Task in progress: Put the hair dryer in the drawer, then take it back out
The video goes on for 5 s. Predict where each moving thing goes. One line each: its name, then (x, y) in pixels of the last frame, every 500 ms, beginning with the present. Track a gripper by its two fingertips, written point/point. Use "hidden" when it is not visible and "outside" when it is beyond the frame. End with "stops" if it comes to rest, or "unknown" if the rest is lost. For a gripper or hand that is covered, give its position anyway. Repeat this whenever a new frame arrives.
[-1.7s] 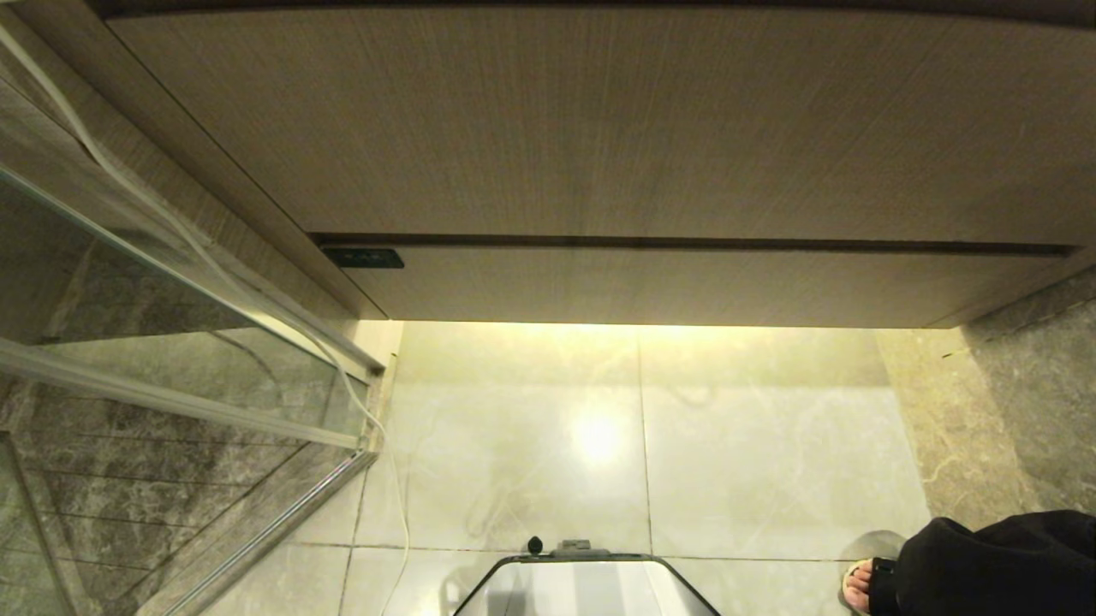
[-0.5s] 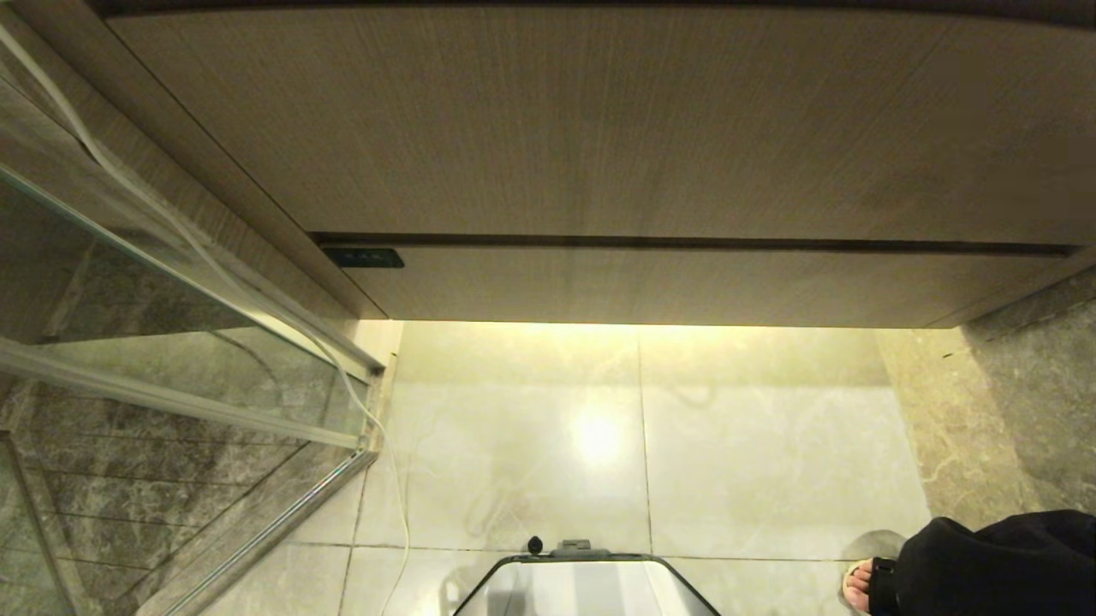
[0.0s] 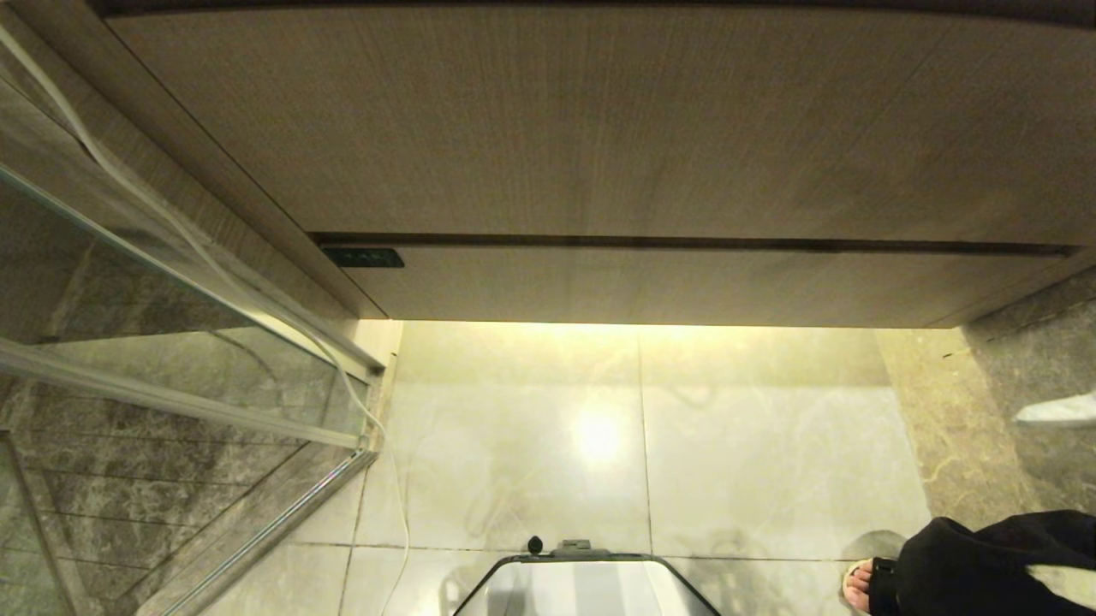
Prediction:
robot's right gripper: (1029, 560)/(1006, 410) (853, 445)/(869, 326) (768, 395)/(788, 294) (712, 384)/(733, 293) (714, 376)/(730, 290) (706, 349)/(724, 266) (704, 337)/(723, 259) (708, 330)/(727, 255) (708, 319)/(731, 246) (704, 312)/(729, 241) (700, 321)/(723, 252)

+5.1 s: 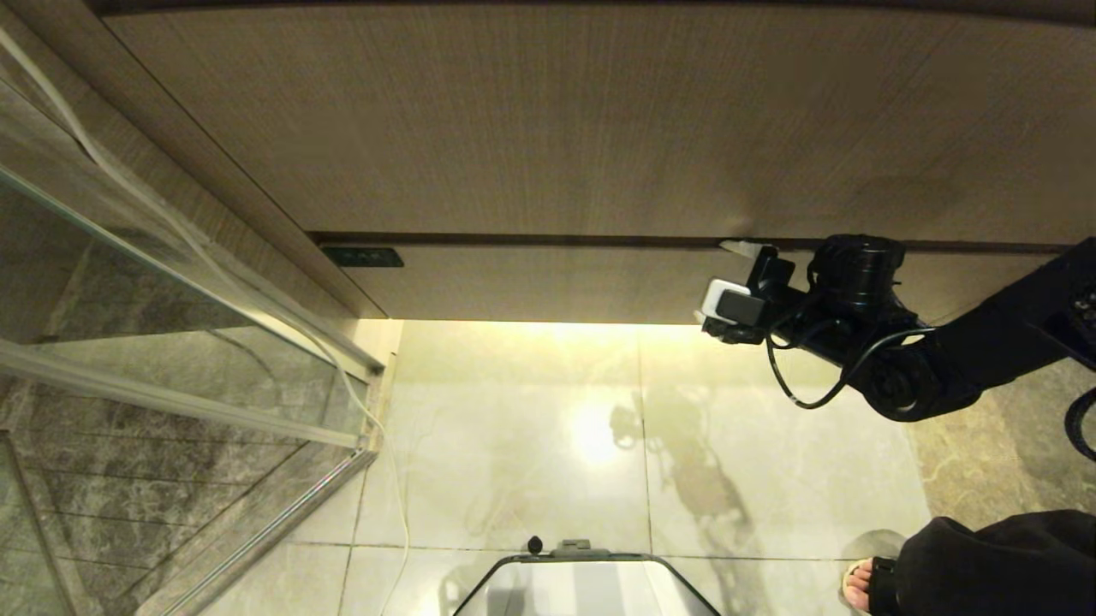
wooden drawer: (678, 284) (678, 292) (678, 312) (678, 327) (678, 331) (679, 339) (680, 352) (681, 369) (683, 392) (685, 415) (685, 424)
robot's right gripper: (698, 318)/(722, 250) (702, 347)/(719, 279) (720, 381)/(735, 311) (736, 380)/(753, 309) (778, 409)/(796, 333) (800, 422)/(824, 342) (833, 413)/(880, 329) (971, 465)/(1004, 413) outside outside outside

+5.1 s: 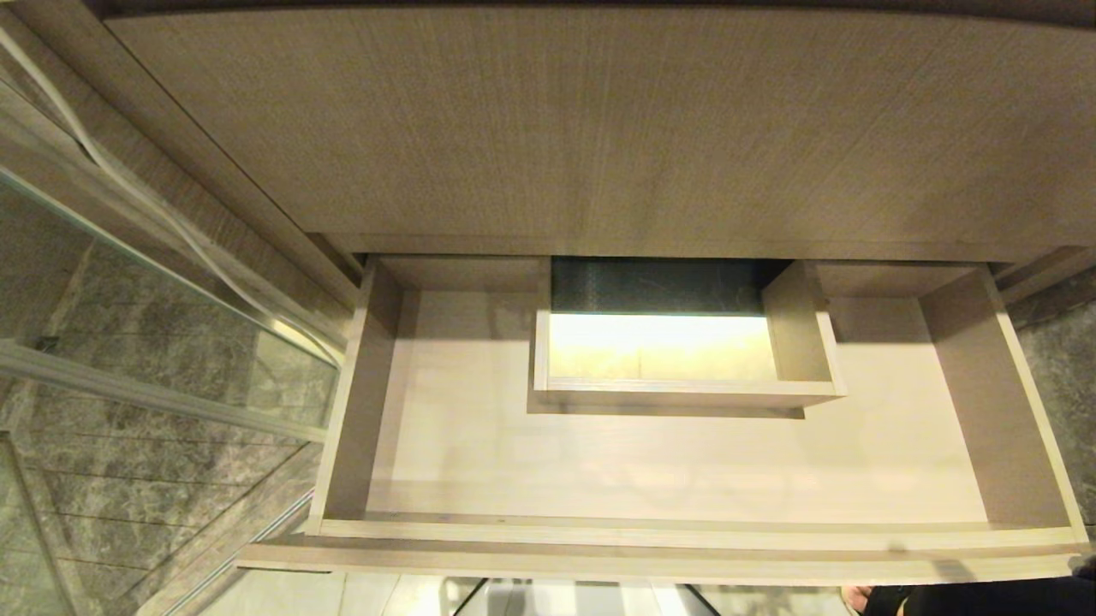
wooden drawer: (685, 426) (682, 426) (661, 426) (658, 437) (652, 443) (652, 457) (654, 474) (661, 512) (666, 562) stops
white hair dryer: hidden hidden (800, 3) (789, 68) (757, 127) (755, 155) (757, 189) (779, 256) (800, 323) stops
robot's right gripper: outside outside outside outside outside outside outside outside outside outside (1038, 310)/(1056, 216)

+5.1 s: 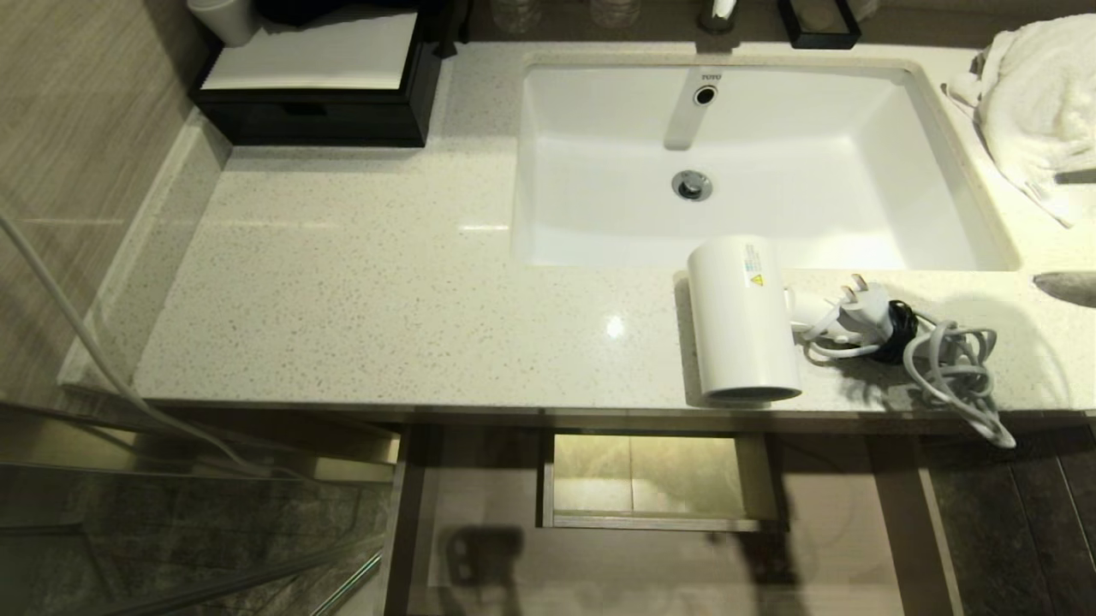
white hair dryer: (800, 329) (800, 329) (800, 329) (800, 329) (800, 329) (800, 329) (800, 328) (802, 321) (809, 309) (846, 302) (912, 337)
robot's right gripper: (1032, 278)/(1056, 173) (1078, 263)/outside (1092, 381)/(1046, 237) (1023, 400)/(970, 265) (952, 415)/(899, 292) (885, 398)/(848, 291) (839, 376)/(816, 276) (830, 349)/(818, 295) (840, 340)/(832, 295) (884, 327)/(884, 280) (975, 331)/(981, 298)

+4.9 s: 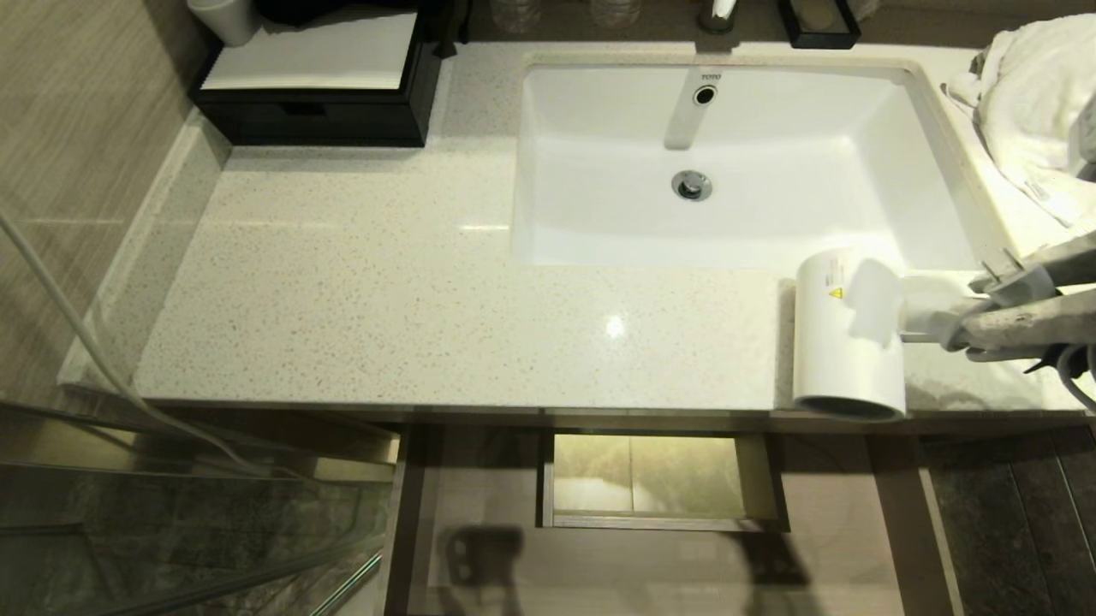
wooden drawer: (666, 566) (666, 566) (666, 566) (666, 564) (661, 523) (656, 483) (652, 442) (647, 400) (644, 367) (647, 358) (650, 349)
white hair dryer: (908, 335) (943, 346) (982, 338) (1039, 356) (1056, 363) (1073, 370) (1088, 381) (1091, 407) stops
robot's right gripper: (962, 324)/(967, 291) (1013, 333)/(1020, 297) (1079, 331)/(1088, 291) outside outside outside outside outside outside outside outside

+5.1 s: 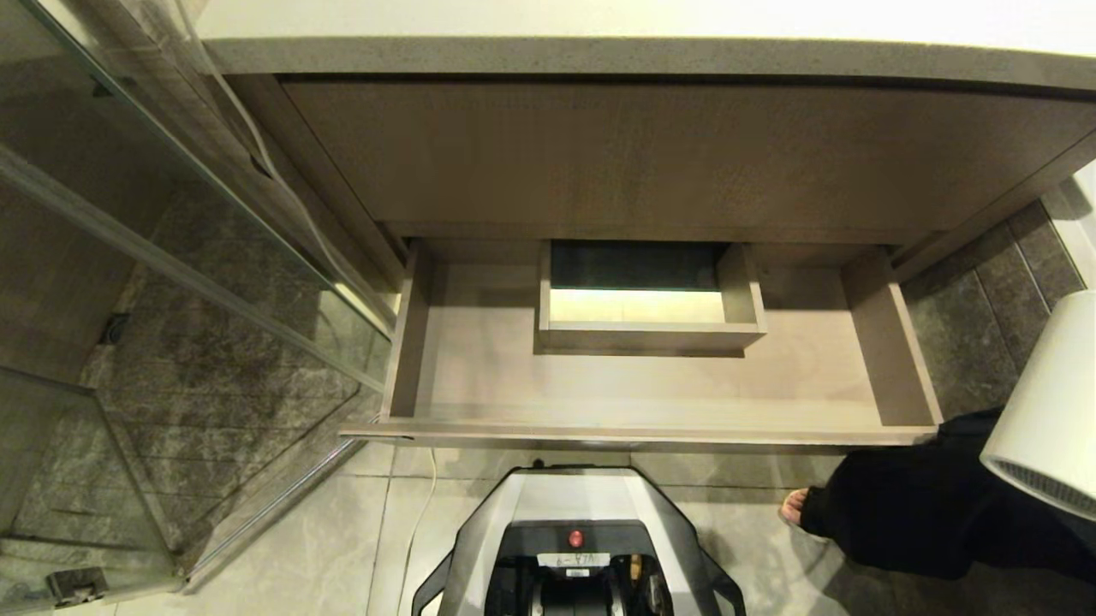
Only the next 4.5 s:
wooden drawer: (651, 347) (661, 346) (664, 370) stops
white hair dryer: (1089, 411) (1078, 411) (1060, 392) (994, 341) (961, 340) (949, 354) (916, 346) (903, 339) (892, 331) (876, 325)
robot's right gripper: outside outside outside outside (1006, 328)/(1035, 324) (966, 336)/(993, 335) (930, 325)/(954, 327) (915, 324)/(938, 329) (905, 313)/(926, 318) (892, 302)/(911, 306)

